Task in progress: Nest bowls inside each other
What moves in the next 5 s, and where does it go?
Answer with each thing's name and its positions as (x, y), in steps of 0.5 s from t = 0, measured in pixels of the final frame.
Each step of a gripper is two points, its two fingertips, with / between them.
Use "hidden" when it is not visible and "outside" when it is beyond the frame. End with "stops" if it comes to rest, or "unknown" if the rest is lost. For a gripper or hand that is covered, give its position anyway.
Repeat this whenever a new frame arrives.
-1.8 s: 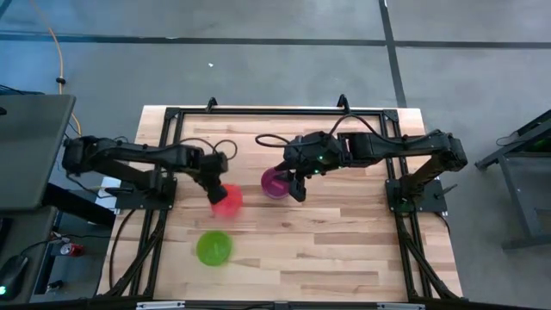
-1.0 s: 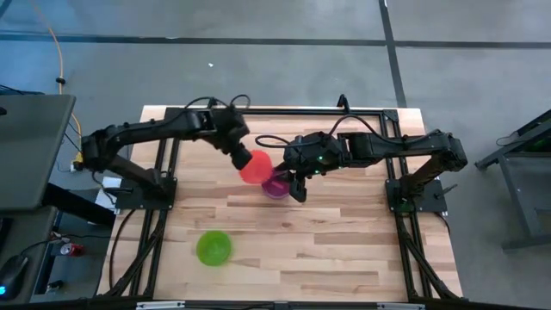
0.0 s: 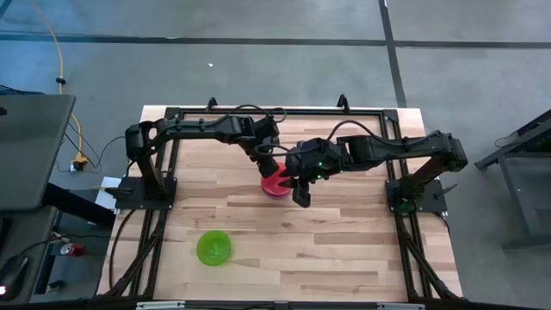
robot's left gripper: (271, 165)/(271, 165) (270, 169)/(270, 169) (270, 169)/(270, 169) (270, 169)/(272, 172) (248, 166)/(248, 174) (224, 188)/(222, 197) (222, 211)/(221, 220) (221, 220)/(219, 229) (217, 221)/(215, 231) (219, 226)/(218, 235) (219, 231)/(219, 231)
robot's right gripper: (279, 185)/(279, 177) (279, 185)/(279, 177) (279, 185)/(279, 177) (279, 185)/(280, 177) (283, 188)/(284, 180) (285, 191)/(285, 183) (301, 163)/(301, 154) (338, 154)/(338, 146) (346, 163)/(345, 156) (349, 160)/(348, 153) (349, 160)/(348, 153)

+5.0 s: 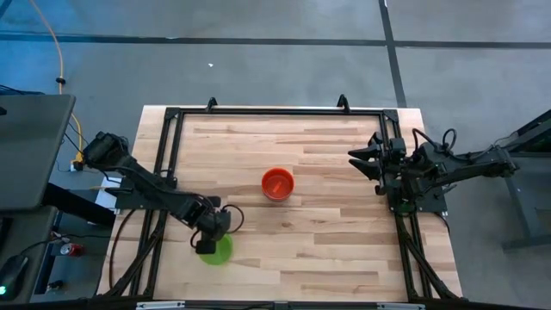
green bowl: (215, 247) (237, 231) (268, 184) (280, 174) (281, 177) stops
robot's left gripper: (219, 231)/(219, 231) (237, 215)/(237, 215) (262, 170)/(262, 170) (273, 163)/(273, 163) (274, 165)/(274, 165) (272, 165)/(272, 165) (272, 171)/(272, 171) (277, 171)/(279, 174) (276, 168)/(281, 177) (279, 160)/(284, 169) (293, 156)/(295, 169)

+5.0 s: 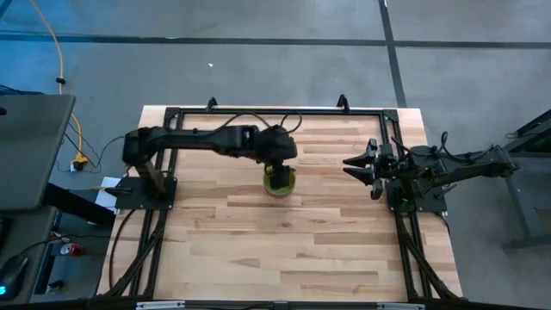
robot's left gripper: (293, 156)/(295, 169) (287, 136)/(289, 150) (251, 136)/(252, 149) (240, 149)/(240, 161) (231, 151)/(232, 162) (225, 165)/(223, 178) (214, 161)/(213, 176) (207, 155)/(206, 170) (196, 151)/(195, 164) (205, 157)/(204, 170) (216, 168)/(215, 181)
robot's right gripper: (343, 168)/(343, 162) (356, 161)/(355, 154) (371, 156)/(370, 149) (366, 154)/(366, 150) (368, 155)/(368, 151) (368, 156)/(368, 151) (367, 156)/(367, 152) (367, 156)/(367, 152) (364, 156)/(364, 152) stops

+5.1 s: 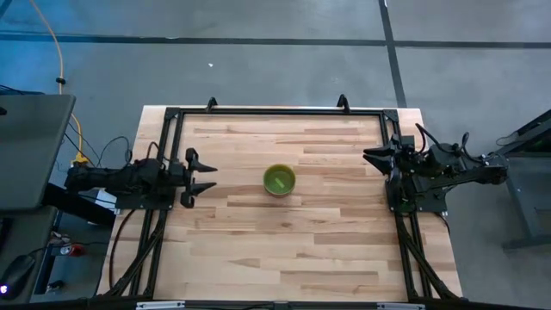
robot's left gripper: (217, 170)/(216, 183) (217, 177)/(215, 190) (217, 176)/(215, 188) (216, 174)/(214, 187) (217, 175)/(214, 187) (216, 179)/(213, 191) stops
robot's right gripper: (362, 156)/(362, 152) (361, 158)/(361, 154) (361, 159)/(361, 156) (358, 160)/(359, 156) (359, 163)/(360, 158) (351, 174)/(351, 169) (352, 183)/(351, 177) (350, 180)/(350, 175) (349, 180)/(349, 177) stops

